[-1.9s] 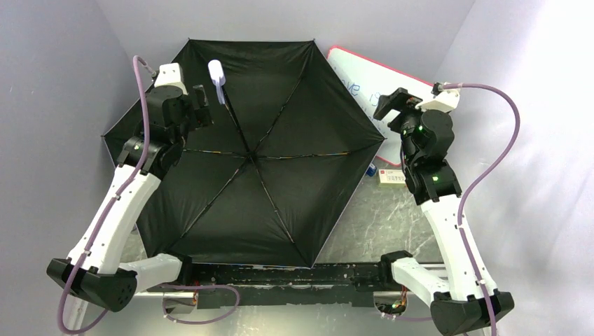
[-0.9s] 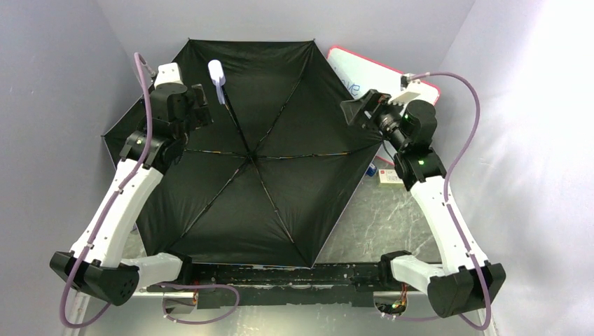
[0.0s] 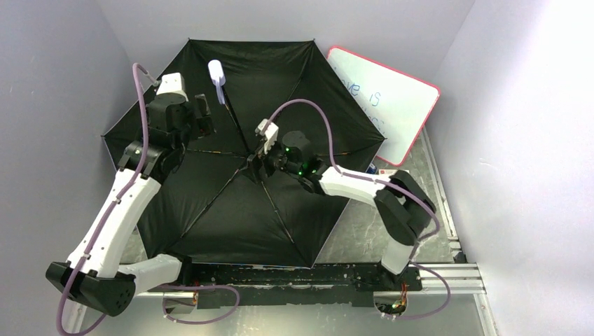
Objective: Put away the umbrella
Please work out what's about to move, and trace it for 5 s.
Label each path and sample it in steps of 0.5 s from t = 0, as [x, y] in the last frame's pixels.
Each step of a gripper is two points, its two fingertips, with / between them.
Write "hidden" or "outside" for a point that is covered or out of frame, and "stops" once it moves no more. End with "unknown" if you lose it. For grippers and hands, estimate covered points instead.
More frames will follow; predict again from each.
lavender umbrella with black lining: [247, 154] [247, 154] [247, 154] [248, 154] [255, 142] [280, 117] [306, 99] [319, 91] [325, 89] [330, 90] [336, 91]
robot's left gripper: [177, 123]/[208, 118] [175, 125]/[207, 121] [175, 126]/[206, 122] [176, 126]/[208, 123] [148, 97]/[185, 94] [171, 81]/[209, 91] [203, 80]/[236, 99] [242, 107]/[261, 132] [253, 139]/[264, 156] [270, 146]/[276, 155] [274, 150]/[275, 151]
robot's right gripper: [240, 171]/[254, 152] [233, 160]/[246, 141] [237, 146]/[247, 134] [235, 137]/[236, 135] [240, 135]/[241, 134] [251, 105]/[252, 104] [276, 96]/[276, 95] [281, 88]/[281, 87] [286, 85]/[286, 84] [289, 89]/[289, 88] [292, 90]/[292, 89]

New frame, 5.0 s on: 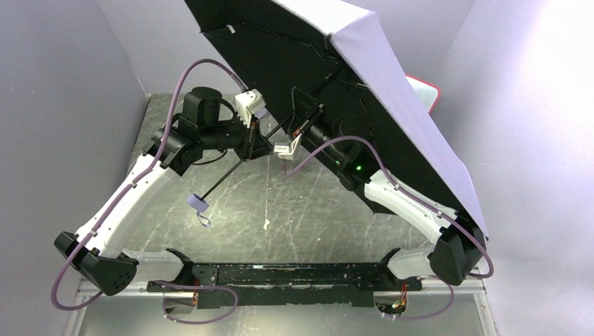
lavender umbrella with black lining: [336, 91] [329, 87] [308, 80] [298, 79] [285, 79] [277, 80] [270, 82] [260, 90] [255, 97] [256, 104] [256, 99]
robot's left gripper: [274, 150]/[275, 151] [271, 137]/[271, 138] [265, 132]/[266, 133] [264, 139]/[265, 140] [263, 141]/[264, 142] [263, 141]/[264, 142] [259, 136]/[271, 145] [266, 141]/[276, 147] [277, 135]/[283, 139] [282, 137]/[283, 137] [276, 133]/[278, 134]
robot's right gripper: [291, 91]/[291, 89] [291, 100]/[295, 91] [299, 123]/[315, 109] [296, 111]/[308, 112] [281, 96]/[285, 103] [270, 90]/[272, 94] [266, 100]/[267, 100] [264, 109]/[264, 109] [264, 112]/[264, 112] stops

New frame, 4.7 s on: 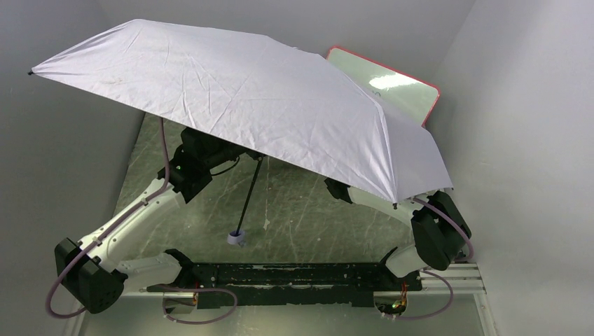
lavender umbrella with black lining: [256, 106] [255, 94] [254, 84] [249, 87] [239, 92] [235, 93] [234, 94] stops
robot's left gripper: [282, 136]/[283, 137] [272, 129]/[274, 130] [266, 129]/[268, 129] [263, 130]/[265, 131] [259, 133]/[261, 134] stops
robot's right gripper: [266, 112]/[266, 112] [268, 116]/[272, 116] [273, 139]/[283, 140] [276, 149]/[297, 149] [288, 145]/[312, 148] [286, 140]/[302, 145] [270, 110]/[280, 118] [258, 89]/[265, 96] [253, 82]/[260, 89] [250, 77]/[256, 83] [250, 78]/[255, 82]

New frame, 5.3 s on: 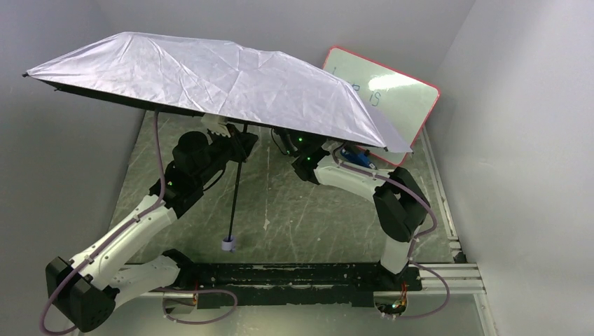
lavender umbrella with black lining: [226, 97] [244, 110] [243, 124] [248, 104] [256, 105] [257, 117] [260, 116] [268, 95] [268, 102] [263, 137] [245, 121]
robot's left gripper: [255, 135]/[257, 136] [258, 142]/[260, 142] [258, 140]/[263, 141] [257, 151]/[273, 157] [266, 157]/[267, 157] [270, 145]/[271, 146] [258, 141]/[273, 146] [258, 157]/[270, 162] [269, 162]/[269, 162] [271, 156]/[271, 156] [254, 144]/[255, 144]
robot's right gripper: [250, 84]/[250, 84] [252, 105]/[253, 106] [250, 114]/[252, 115] [267, 92]/[268, 94] [271, 90]/[273, 91] [261, 129]/[263, 130] [266, 118]/[267, 119] [280, 99]/[282, 100] [278, 104]/[280, 106] [263, 140]/[265, 141] [245, 127]/[247, 128]

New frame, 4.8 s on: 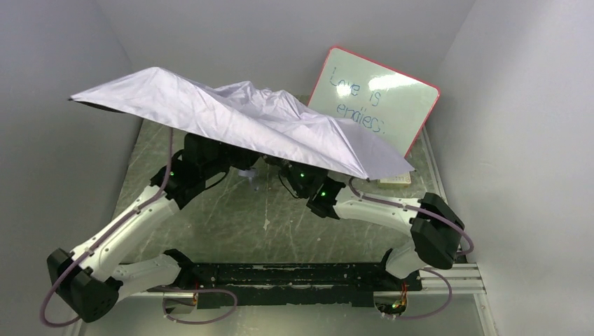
lavender umbrella with black lining: [252, 126] [228, 109] [220, 108] [247, 136] [255, 151] [251, 159] [250, 167] [250, 170] [251, 170] [251, 172] [251, 176]
robot's left gripper: [262, 149]/[262, 149] [242, 145]/[242, 145] [232, 161]/[232, 161] [248, 185]/[249, 186] [246, 194]/[246, 194] [247, 199]/[248, 199] [239, 197]/[253, 199] [235, 189]/[243, 191] [234, 168]/[234, 168] [226, 139]/[226, 139] [222, 129]/[222, 129]
robot's right gripper: [253, 133]/[255, 134] [234, 127]/[236, 128] [225, 140]/[227, 142] [247, 168]/[249, 170] [255, 179]/[266, 187] [273, 187]/[289, 192] [286, 178]/[304, 179] [293, 168]/[310, 166] [294, 147]/[310, 142] [292, 123]/[300, 121] [282, 148]/[287, 147]

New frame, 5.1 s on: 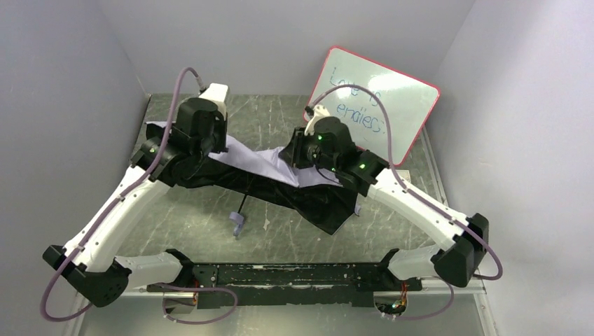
lavender umbrella with black lining: [251, 176] [252, 178] [253, 177] [257, 179] [259, 181] stops
robot's left gripper: [222, 133]/[223, 133] [236, 168]/[236, 168] [248, 171]/[249, 171] [202, 123]/[224, 123] [180, 140]/[197, 138] [223, 164]/[227, 164] [230, 148]/[236, 148] [182, 122]/[188, 121] [184, 145]/[184, 145] [185, 161]/[185, 161] [219, 171]/[219, 171]
robot's right gripper: [280, 154]/[284, 153] [276, 168]/[280, 167] [272, 165]/[277, 164] [270, 168]/[278, 167] [268, 167]/[277, 167] [266, 169]/[275, 169] [267, 161]/[279, 160] [317, 143]/[330, 144] [341, 170]/[344, 170] [340, 179]/[340, 179] [311, 192]/[311, 192]

